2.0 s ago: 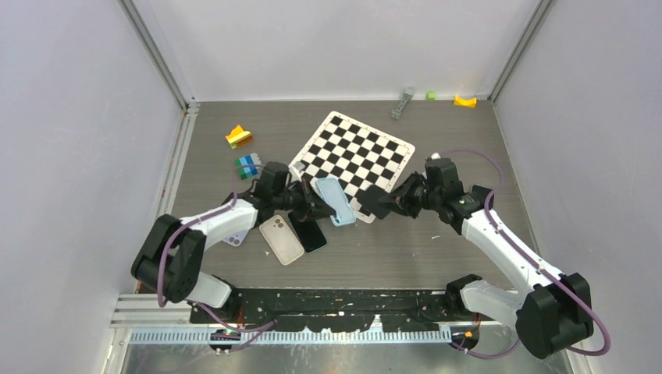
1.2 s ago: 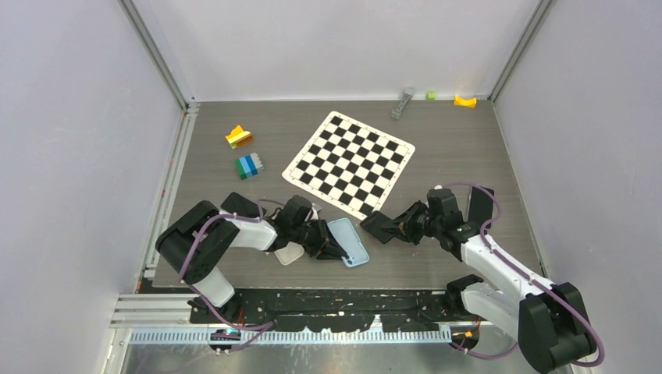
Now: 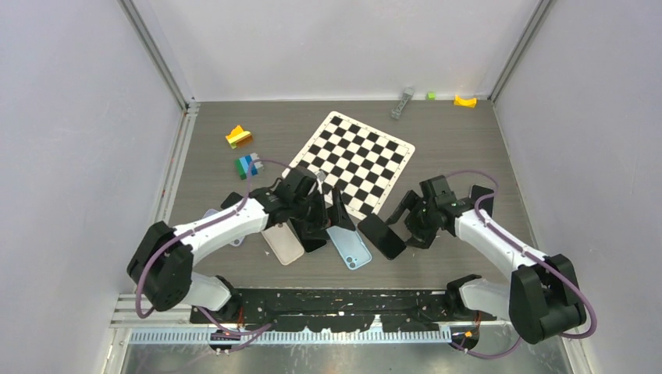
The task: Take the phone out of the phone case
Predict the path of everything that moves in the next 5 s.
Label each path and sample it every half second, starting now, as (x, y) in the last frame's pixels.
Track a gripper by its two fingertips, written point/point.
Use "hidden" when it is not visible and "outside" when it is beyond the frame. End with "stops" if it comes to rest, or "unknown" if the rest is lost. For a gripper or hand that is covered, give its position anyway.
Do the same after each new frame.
black phone: (480, 207) (480, 207) (480, 207) (480, 207) (480, 207) (480, 207) (479, 206) (472, 204) (470, 204) (464, 204) (455, 204)
clear phone case: (480, 207) (480, 207) (480, 207) (480, 207) (480, 207) (480, 207) (479, 206) (472, 204) (470, 204) (464, 204) (455, 204)
robot's left gripper: (330, 236)/(353, 227) (297, 211)/(319, 199) (272, 200)/(292, 185) (274, 200)/(292, 183) stops
robot's right gripper: (386, 224)/(406, 242) (451, 182)/(467, 205) (484, 210)/(493, 236) (475, 207)/(480, 233) (457, 203)/(469, 228) (480, 189)/(502, 209) (479, 191)/(498, 211) (458, 183)/(481, 198) (462, 186)/(485, 203) (462, 194)/(477, 218) (440, 202)/(464, 219)

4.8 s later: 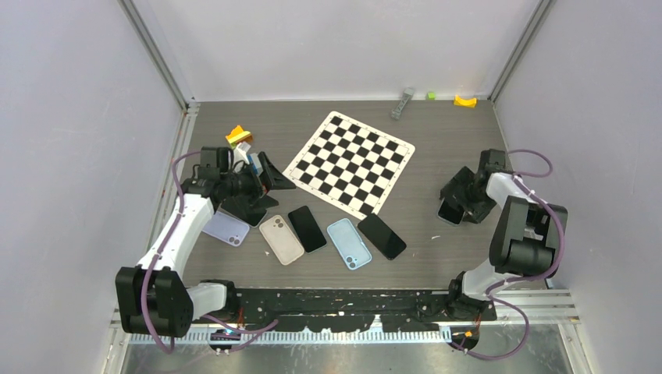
black phone: (455, 204) (453, 204) (444, 199) (416, 194) (378, 195) (358, 194) (344, 189) (313, 142) (306, 118) (302, 116) (300, 118)
clear phone case: (455, 204) (453, 204) (444, 199) (416, 194) (378, 195) (358, 194) (344, 189) (313, 142) (306, 118) (302, 116) (300, 118)
robot's left gripper: (278, 202)/(294, 185) (278, 202)/(294, 185) (277, 202)/(293, 185) (300, 203)/(312, 183) (338, 183)/(350, 167) (347, 184)/(355, 176) (347, 184)/(348, 182) (309, 132)/(310, 131) (305, 108)/(304, 106) stops
robot's right gripper: (442, 199)/(463, 219) (440, 204)/(461, 216) (432, 203)/(450, 217) (406, 193)/(420, 209) (367, 204)/(384, 213) (344, 199)/(364, 203) (338, 199)/(360, 201) (341, 166)/(361, 170) (315, 149)/(328, 155) (308, 140)/(313, 142) (306, 143)/(309, 143)

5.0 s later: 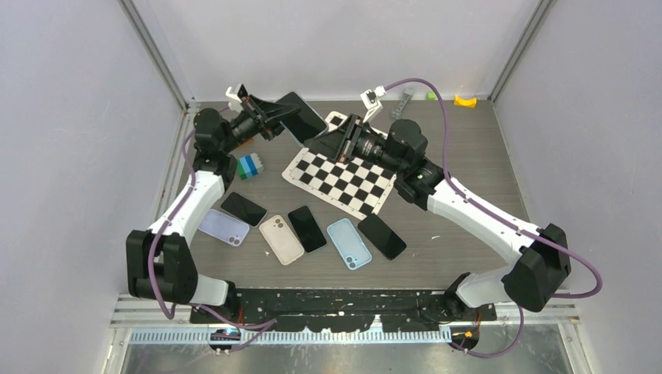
black phone: (300, 118) (300, 118) (302, 119) (303, 117) (302, 118) (301, 118) (299, 118) (296, 115) (290, 107) (284, 105) (291, 115)
clear phone case: (300, 118) (300, 118) (302, 119) (303, 117) (302, 118) (301, 118) (299, 118) (296, 115) (290, 108) (284, 106) (291, 116)
robot's left gripper: (300, 109)/(300, 107) (299, 107)/(298, 105) (300, 111)/(299, 108) (301, 106)/(300, 104) (301, 107)/(300, 105) (300, 106)/(299, 103) (295, 107)/(294, 105) (293, 105)/(291, 103) (286, 97)/(285, 95) (280, 94)/(279, 92) (290, 105)/(289, 102)
robot's right gripper: (306, 143)/(309, 143) (307, 141)/(311, 139) (311, 144)/(321, 140) (328, 152)/(346, 144) (320, 124)/(330, 131) (325, 119)/(326, 123) (323, 120)/(323, 124) (324, 117)/(321, 120) (322, 113)/(319, 116) (306, 107)/(308, 111) (295, 129)/(296, 131)

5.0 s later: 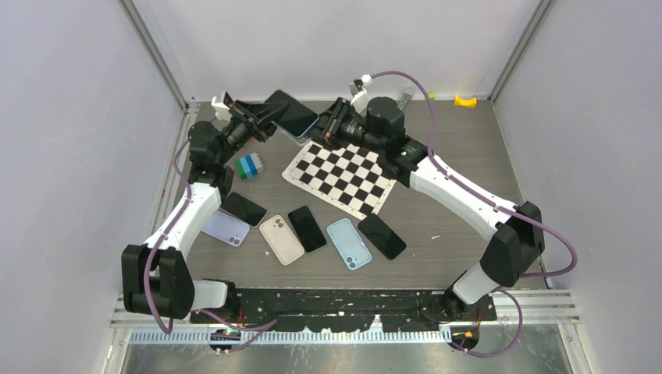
black phone: (292, 116) (296, 125) (299, 130) (298, 126) (298, 122) (295, 120) (293, 119) (309, 125) (338, 138) (375, 167) (403, 201)
clear phone case: (292, 117) (296, 127) (299, 132) (298, 128) (298, 125) (295, 124) (294, 123) (328, 127) (398, 134) (437, 160) (439, 180)
robot's left gripper: (290, 105)/(289, 103) (296, 146)/(294, 128) (290, 150)/(293, 128) (296, 146)/(295, 134) (296, 142)/(296, 138) (297, 144)/(296, 134) (296, 133)/(296, 131) (297, 131)/(297, 131) (323, 146)/(323, 145) (382, 179)/(383, 179) (400, 216)/(401, 216)
robot's right gripper: (295, 130)/(296, 131) (298, 145)/(299, 146) (305, 142)/(307, 143) (303, 138)/(305, 139) (303, 135)/(305, 136) (298, 138)/(300, 139) (297, 132)/(298, 133) (312, 138)/(314, 139) (385, 131)/(387, 133) (437, 175)/(438, 178) (439, 184)/(440, 187)

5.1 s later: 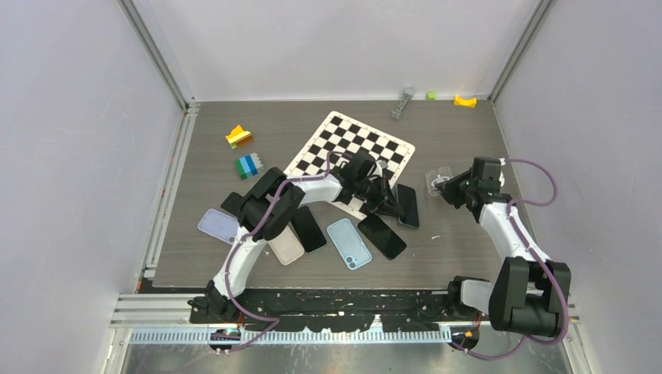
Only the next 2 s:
clear phone case: (440, 183) (436, 192) (436, 200) stops
robot's left gripper: (402, 216)/(403, 215) (395, 224)/(406, 217) (393, 223)/(411, 213) (386, 220)/(408, 210) (294, 165)/(324, 166)
robot's right gripper: (438, 186)/(439, 189) (436, 198)/(439, 203) (439, 207)/(448, 222) (446, 187)/(461, 209) (475, 150)/(495, 179)

